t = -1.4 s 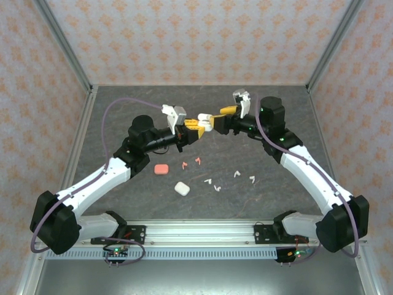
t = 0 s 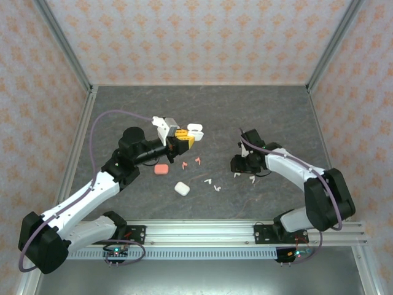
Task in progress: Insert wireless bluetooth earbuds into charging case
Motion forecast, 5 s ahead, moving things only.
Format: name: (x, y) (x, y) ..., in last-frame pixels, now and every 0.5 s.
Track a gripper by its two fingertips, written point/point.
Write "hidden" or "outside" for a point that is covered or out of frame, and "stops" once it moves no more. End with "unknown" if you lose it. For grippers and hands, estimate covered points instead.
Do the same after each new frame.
white charging case: (195, 133) (194, 133) (194, 133) (194, 133) (194, 133) (195, 133) (200, 133) stops
white earbud: (236, 174) (236, 175) (235, 176) (235, 176) (235, 176) (234, 166) (225, 129) (206, 129) (203, 132) stops
robot's left gripper: (192, 135)/(194, 137) (192, 135)/(194, 138) (192, 136)/(194, 138) (191, 136)/(193, 138) (191, 136)/(193, 138) (191, 135)/(193, 138) (198, 135)/(199, 137) stops
robot's right gripper: (233, 169)/(241, 168) (231, 172)/(239, 171) (232, 173)/(238, 172) (231, 174)/(238, 173) (234, 177)/(238, 177) (236, 168)/(238, 168) (229, 120)/(231, 119) (207, 125)/(208, 124) (203, 128)/(205, 127) (201, 130)/(203, 128) (200, 126)/(206, 118)

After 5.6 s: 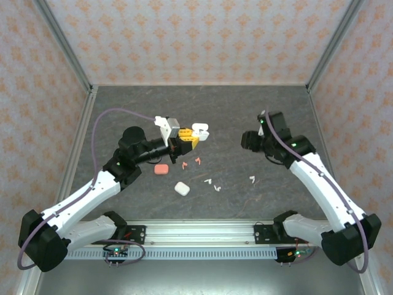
white earbud: (252, 179) (252, 179) (252, 179) (253, 179) (253, 176) (251, 160) (246, 173) (246, 178) stops
robot's right gripper: (244, 141)/(256, 140) (249, 167)/(258, 168) (247, 172)/(255, 172) (249, 176)/(255, 176) (250, 176)/(254, 176) (248, 152)/(252, 152) (244, 169)/(247, 169) (243, 173)/(248, 174) (240, 173)/(247, 174) (239, 178)/(246, 179) (241, 175)/(248, 176)

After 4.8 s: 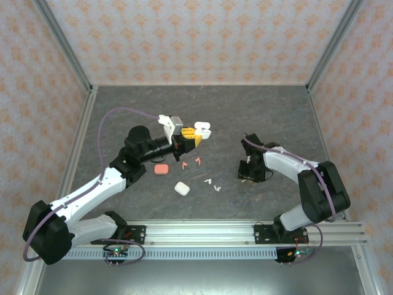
white charging case: (202, 131) (201, 130) (201, 130) (203, 130) (209, 130) (212, 130) (212, 130) (212, 130) (212, 130) stops
white earbud: (206, 132) (205, 131) (206, 131) (207, 131) (213, 131) (216, 132) (216, 132) (216, 132) hidden hidden hidden
white earbud: (244, 180) (244, 179) hidden hidden hidden (219, 127) (217, 128) (215, 130) (210, 130) (208, 129) (207, 128)
robot's left gripper: (200, 133)/(201, 136) (198, 132)/(200, 135) (198, 132)/(200, 135) (200, 132)/(202, 134) (207, 131)/(209, 133) stops
robot's right gripper: (241, 179)/(247, 179) (241, 177)/(247, 177) (242, 175)/(246, 176) (238, 141)/(242, 140) (225, 122)/(228, 119) (217, 123)/(220, 120) (218, 126)/(221, 124) (216, 129)/(220, 125) (213, 128)/(220, 122) (215, 121)/(230, 114) (208, 125)/(217, 118)

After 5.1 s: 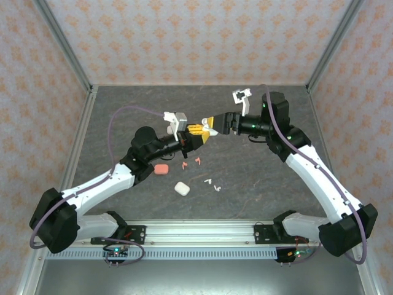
white charging case: (209, 128) (210, 129) (210, 131) (211, 133) (208, 132) (199, 128) (198, 129) stops
robot's left gripper: (208, 129)/(209, 132) (207, 129)/(208, 132) (208, 132)/(209, 134) (209, 133)/(210, 135) (208, 133)/(210, 134) (199, 125)/(202, 126) (200, 128)/(202, 128) (194, 127)/(201, 127) (185, 120)/(195, 120) (155, 127)/(171, 124) (140, 134)/(154, 126)
robot's right gripper: (208, 124)/(216, 117) (209, 124)/(215, 118) (211, 128)/(218, 121) (213, 132)/(220, 126) (232, 124)/(247, 122) (236, 132)/(253, 133) (237, 136)/(253, 137) (239, 136)/(259, 137) (242, 139)/(261, 139) (202, 178)/(218, 168) (184, 199)/(194, 183)

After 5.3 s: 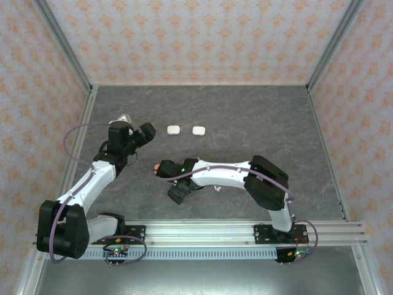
robot's left gripper: (138, 135)/(152, 126) (136, 136)/(151, 128) (136, 139)/(151, 130) (150, 134)/(162, 131) (173, 142)/(182, 145) (185, 148)/(190, 151) (188, 148)/(190, 148) (187, 138)/(188, 139) (190, 133)/(192, 135) (190, 132)/(191, 134) (192, 135)/(193, 138)
robot's right gripper: (179, 198)/(188, 182) (182, 198)/(188, 187) (183, 196)/(187, 188) (190, 169)/(194, 160) (190, 156)/(194, 147) (190, 155)/(194, 146) (190, 156)/(195, 143) (197, 155)/(211, 134) (199, 140)/(211, 127) (197, 132)/(208, 121) (198, 124)/(209, 114)

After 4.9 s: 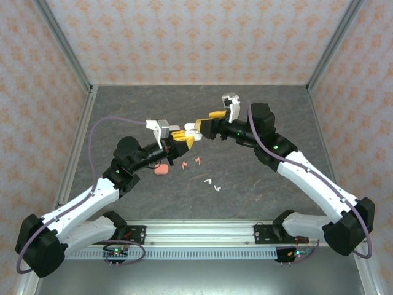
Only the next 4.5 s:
white charging case: (193, 132) (190, 136) (188, 139) (187, 139) (187, 139) (187, 140) (190, 140) (192, 140) (196, 142) (199, 144)
white earbud: (208, 181) (208, 181) (208, 181) (208, 181) (208, 181) (211, 171) (215, 151) (216, 135) (209, 138) (201, 141)
robot's left gripper: (192, 135)/(193, 137) (188, 139)/(190, 141) (185, 142)/(187, 144) (185, 142)/(186, 144) (184, 142)/(186, 144) (184, 142)/(186, 144) (185, 142)/(187, 145) (191, 142)/(193, 145) (197, 145)/(198, 147) (198, 146)/(200, 149)
robot's right gripper: (198, 124)/(209, 114) (211, 132)/(222, 127) (208, 172)/(216, 170) (207, 178)/(214, 177) (207, 181)/(212, 179) (209, 181)/(212, 180) (215, 158)/(218, 156) (218, 133)/(221, 130) (206, 137)/(209, 133) (200, 140)/(202, 136)

